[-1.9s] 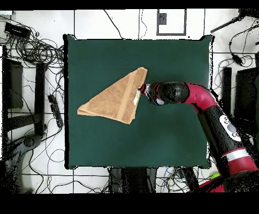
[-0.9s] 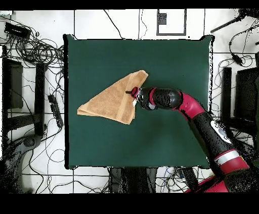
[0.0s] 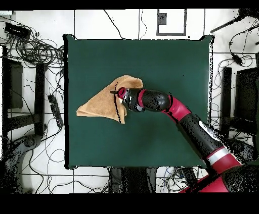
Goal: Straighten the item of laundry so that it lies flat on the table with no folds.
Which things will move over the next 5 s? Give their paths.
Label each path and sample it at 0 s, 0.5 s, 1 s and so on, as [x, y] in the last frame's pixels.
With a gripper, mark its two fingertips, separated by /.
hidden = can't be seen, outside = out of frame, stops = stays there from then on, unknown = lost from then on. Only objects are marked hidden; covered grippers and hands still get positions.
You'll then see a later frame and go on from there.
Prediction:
tan towel: [110, 99] [107, 98] [106, 97] [109, 98] [111, 98] [111, 98] [111, 98] [111, 96] [109, 94] [108, 91] [107, 90]
gripper: [112, 92]/[117, 95] [107, 92]/[113, 95] [109, 90]/[114, 93] [108, 89]/[108, 89] [108, 87]/[108, 87] [110, 90]/[110, 90] [112, 87]/[112, 87] [119, 88]/[119, 88] [114, 77]/[114, 77] [108, 66]/[108, 66] [105, 63]/[106, 66]

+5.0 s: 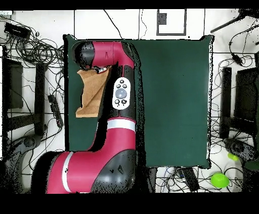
gripper: [105, 63]/[106, 66] [103, 57]/[106, 64] [100, 51]/[103, 59] [98, 40]/[101, 50] [107, 48]/[111, 57] [123, 62]/[127, 70] [133, 72]/[137, 80] [129, 80]/[132, 87] [113, 85]/[116, 93] [109, 90]/[112, 97] [109, 94]/[112, 101]

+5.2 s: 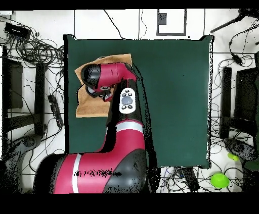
tan towel: [106, 88] [111, 89] [115, 89] stops
gripper: [110, 94]/[113, 100] [121, 96]/[125, 101] [140, 100]/[145, 104] [148, 104]/[153, 107] [150, 99]/[155, 103] [155, 84]/[161, 89] [150, 80]/[156, 86] [143, 89]/[148, 94] [140, 92]/[145, 98] [138, 94]/[143, 98] [139, 95]/[144, 99]

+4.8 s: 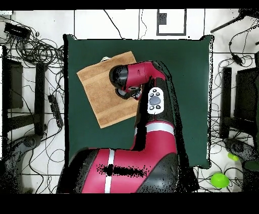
gripper: [138, 94]/[143, 98] [141, 96]/[146, 100] [150, 99]/[155, 103] [154, 102]/[160, 106] [151, 103]/[155, 108] [142, 104]/[147, 109] [140, 103]/[145, 108] [141, 103]/[146, 107] [141, 102]/[146, 107] [141, 102]/[146, 107] [143, 102]/[149, 106]

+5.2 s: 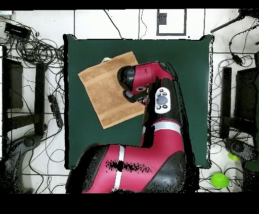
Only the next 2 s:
tan towel: [117, 90] [121, 91] [129, 94] stops
gripper: [146, 101]/[151, 105] [154, 101]/[159, 105] [163, 102]/[168, 107] [164, 103]/[169, 107] [159, 105]/[164, 111]

